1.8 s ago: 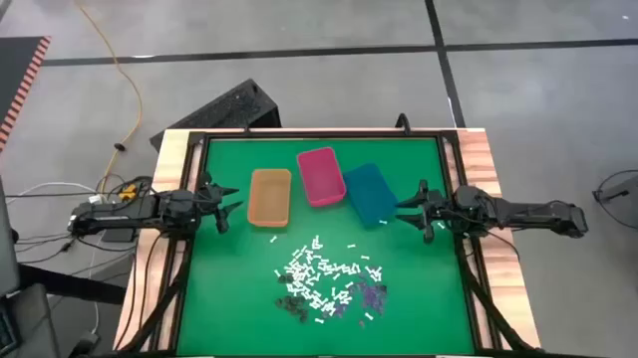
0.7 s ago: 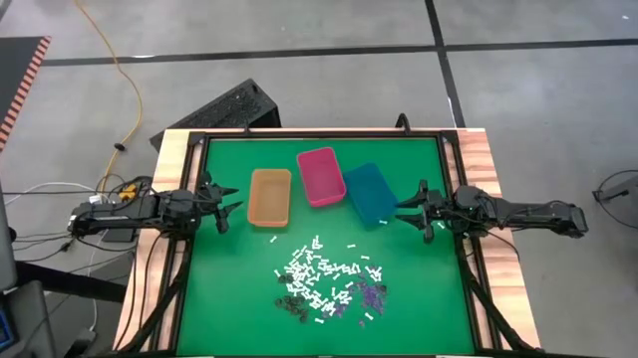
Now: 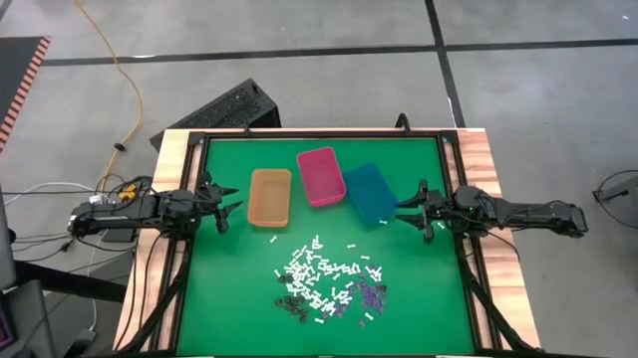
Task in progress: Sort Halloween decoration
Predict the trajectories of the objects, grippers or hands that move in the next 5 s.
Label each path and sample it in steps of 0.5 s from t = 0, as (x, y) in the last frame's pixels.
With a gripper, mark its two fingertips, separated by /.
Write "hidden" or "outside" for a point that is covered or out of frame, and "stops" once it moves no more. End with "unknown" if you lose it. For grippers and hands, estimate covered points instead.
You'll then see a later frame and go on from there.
robot's left gripper: (238, 191)/(243, 201) (238, 191)/(243, 201) (238, 191)/(243, 201) (238, 191)/(243, 201) (238, 191)/(243, 201) (238, 191)/(243, 201) (238, 191)/(243, 201) (239, 190)/(243, 200) (244, 186)/(246, 195) (241, 179)/(245, 188) (239, 177)/(244, 186)
robot's right gripper: (392, 217)/(392, 207) (392, 217)/(392, 207) (392, 217)/(392, 207) (392, 217)/(392, 207) (392, 217)/(392, 207) (392, 217)/(392, 206) (392, 210)/(392, 204) (392, 210)/(392, 205) (420, 212)/(428, 206) (426, 222)/(436, 218) (438, 223)/(442, 221)

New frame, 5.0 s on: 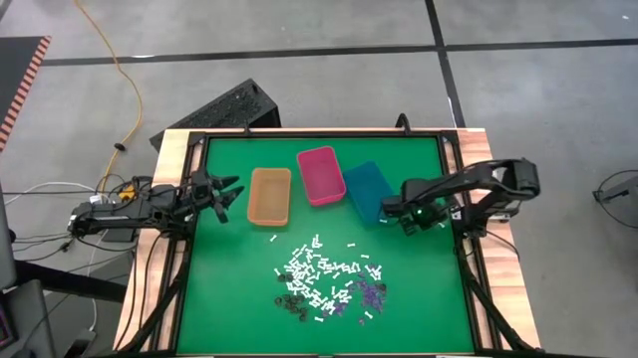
robot's left gripper: (239, 177)/(244, 186) (237, 175)/(242, 183) (237, 175)/(242, 183) (237, 176)/(243, 183) (237, 174)/(242, 182) (238, 176)/(242, 181) (237, 176)/(242, 181) (231, 174)/(236, 176) stops
robot's right gripper: (438, 223)/(442, 221) (450, 220)/(451, 220) (449, 223)/(450, 223) (439, 227)/(440, 227) (436, 223)/(436, 222) (413, 214)/(414, 213) (436, 213)/(437, 213) (445, 216)/(445, 216) (443, 223)/(443, 223) (417, 236)/(417, 236) (441, 225)/(441, 225)

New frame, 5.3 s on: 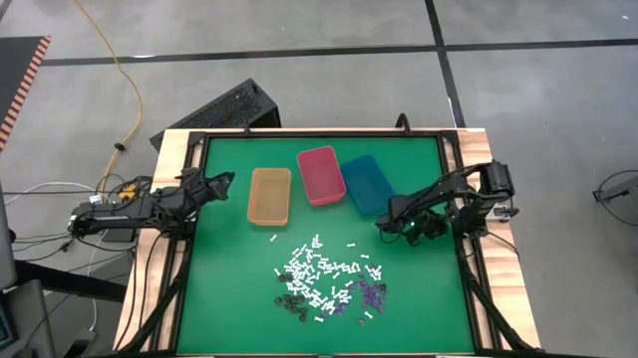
small white toy bone: hidden hidden (439, 232) (439, 232) (440, 239) (438, 246) hidden hidden hidden hidden hidden
robot's right gripper: (449, 233)/(449, 233) (447, 231)/(447, 231) (445, 228)/(446, 227) (442, 226)/(442, 226) (439, 242)/(440, 242) (417, 250)/(417, 250) (425, 242)/(433, 243) (435, 242)/(446, 244) (434, 245)/(443, 247) (435, 247)/(440, 248) (424, 247)/(426, 247)

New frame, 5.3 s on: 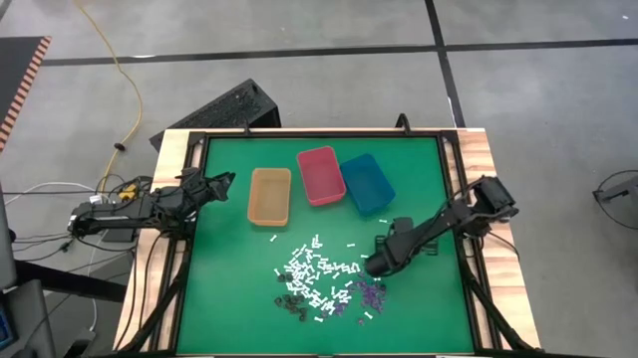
robot's right gripper: (402, 237)/(404, 237) (384, 208)/(386, 208) (387, 216)/(394, 214) (391, 216)/(395, 213) (390, 215)/(398, 206) (383, 218)/(392, 208) (380, 224)/(387, 213) (381, 224)/(383, 221) (378, 222)/(378, 221) (388, 226)/(391, 222) (382, 225)/(387, 214)

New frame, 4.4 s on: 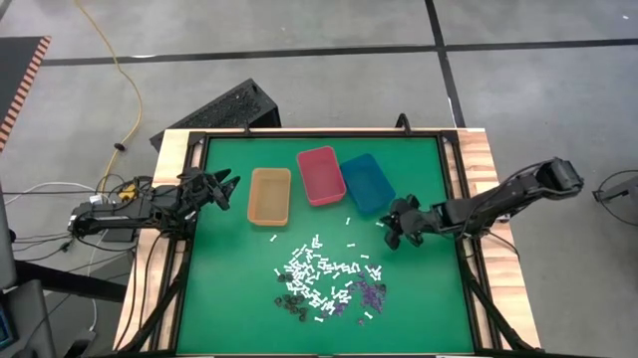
blue plastic tray: (367, 183) (367, 183) (365, 182) (365, 180) (364, 180) (364, 179) (364, 179) (363, 177) (363, 173) (362, 167) (362, 161)
robot's left gripper: (231, 170)/(239, 177) (231, 170)/(240, 177) (232, 171)/(240, 178) (232, 172)/(241, 179) (232, 172)/(241, 179) (232, 172)/(241, 179) (232, 172)/(241, 179) (232, 172)/(241, 179) (232, 173)/(241, 180) (246, 190)/(248, 199) (255, 236)/(255, 236)
robot's right gripper: (382, 223)/(384, 221) (382, 224)/(388, 213) (378, 227)/(383, 217) (376, 228)/(381, 218) (383, 225)/(383, 223) (381, 223)/(381, 222) (375, 194)/(375, 193) (368, 211)/(368, 210) (363, 187)/(363, 186) (340, 199)/(340, 198) (333, 209)/(333, 208)

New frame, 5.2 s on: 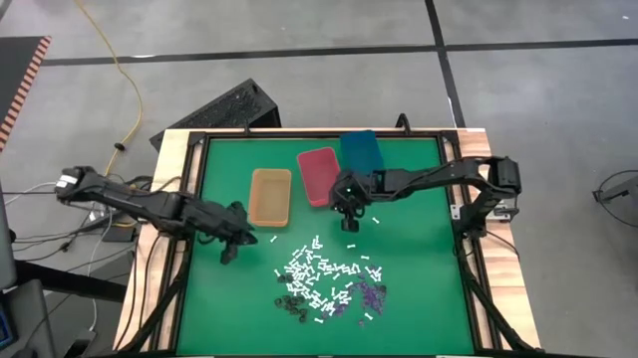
orange plastic tray: (269, 197) (269, 197) (272, 181) (273, 169) (273, 164) (273, 164) (273, 164) (273, 164) (273, 161) stops
pink plastic tray: (321, 176) (321, 176) (318, 164) (317, 163) (317, 163) (317, 161) (316, 158) stops
robot's left gripper: (257, 243)/(257, 243) (268, 229)/(268, 229) (271, 206)/(271, 206) (272, 189)/(272, 189) (273, 181)/(273, 181) (274, 185)/(274, 185) (276, 195)/(276, 195) (273, 194)/(273, 194) (276, 184)/(276, 184) (279, 190)/(279, 190) (269, 177)/(269, 177)
robot's right gripper: (330, 209)/(330, 209) (329, 203)/(329, 202) (321, 183)/(321, 183) (326, 174)/(326, 173) (344, 189)/(344, 189) (325, 183)/(325, 183) (321, 175)/(321, 175) (357, 183)/(357, 182) (380, 178)/(380, 178) (399, 160)/(399, 160) (389, 166)/(389, 166)

